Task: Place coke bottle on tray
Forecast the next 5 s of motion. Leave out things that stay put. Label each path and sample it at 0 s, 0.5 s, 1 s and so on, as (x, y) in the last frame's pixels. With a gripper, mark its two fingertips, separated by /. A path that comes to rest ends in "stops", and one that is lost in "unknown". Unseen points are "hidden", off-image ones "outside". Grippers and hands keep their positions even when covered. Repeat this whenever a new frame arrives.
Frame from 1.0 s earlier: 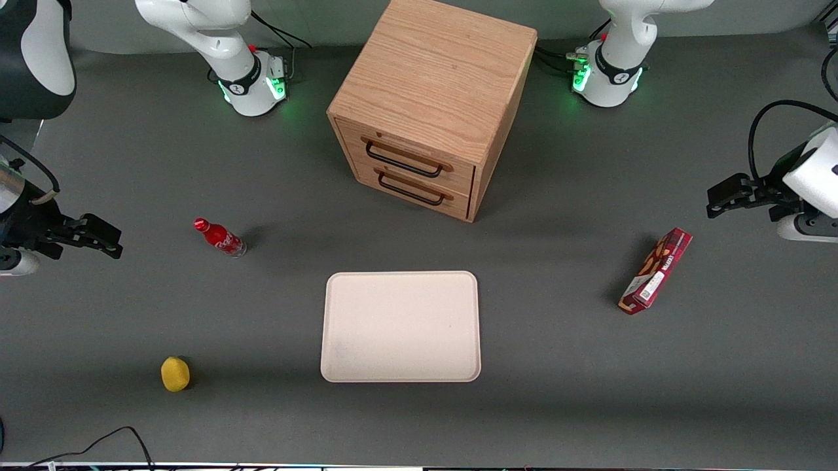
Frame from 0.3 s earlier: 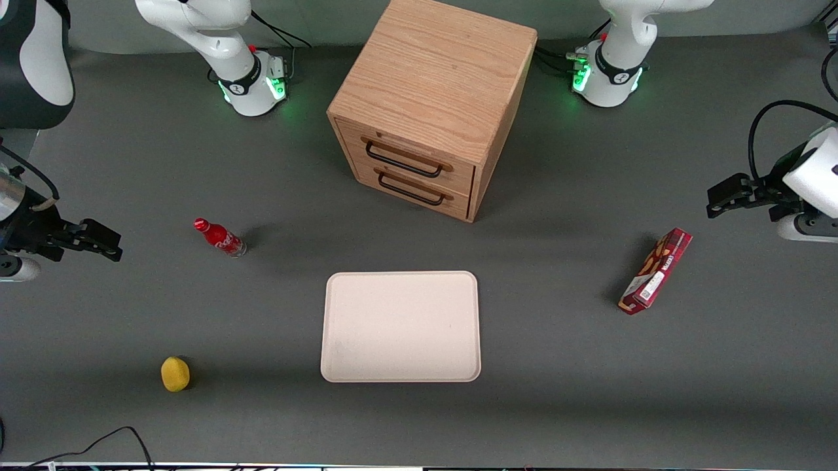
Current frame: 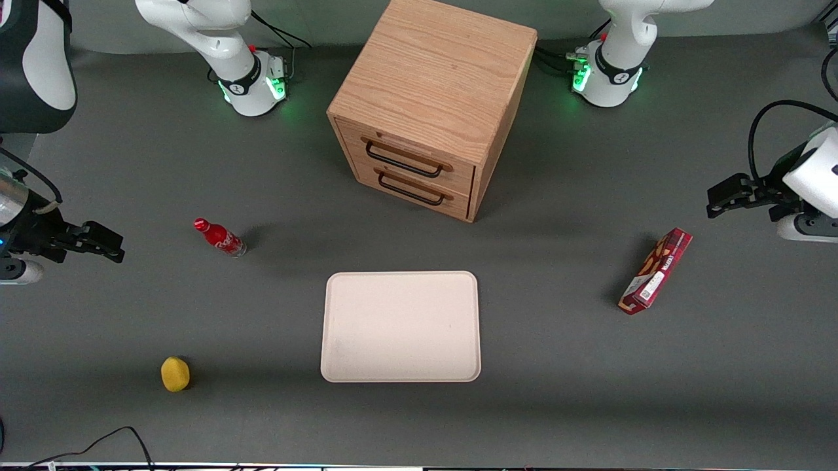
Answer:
red coke bottle: (221, 238) (221, 238) (221, 238) (221, 238) (221, 238) (221, 238) (221, 238) (221, 238) (225, 245) (268, 292) (291, 312)
gripper: (67, 258)/(120, 258) (69, 258)/(122, 258) (79, 257)/(131, 257) (132, 265)/(176, 263) (161, 245)/(199, 240) (179, 239)/(212, 234) (192, 234)/(214, 230) (198, 231)/(212, 228) (199, 235)/(212, 233) (232, 284)/(245, 282) (300, 326)/(314, 325)

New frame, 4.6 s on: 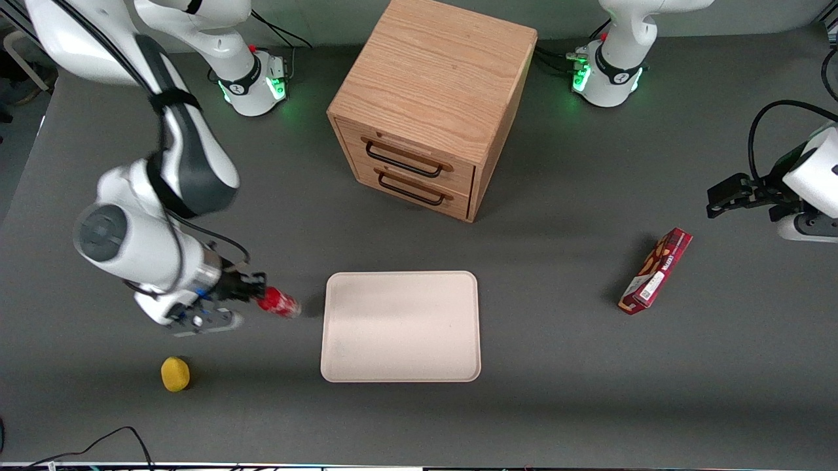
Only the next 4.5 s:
red coke bottle: (276, 301) (294, 314) (312, 327) (330, 340) (336, 341) stops
gripper: (248, 296)/(261, 294) (304, 327)/(318, 326) (311, 330)/(325, 329) (316, 333)/(330, 332) (315, 335)/(338, 334) (296, 339)/(339, 337) (232, 319)/(278, 321) (149, 268)/(197, 269) (71, 234)/(123, 233) (53, 227)/(106, 225)

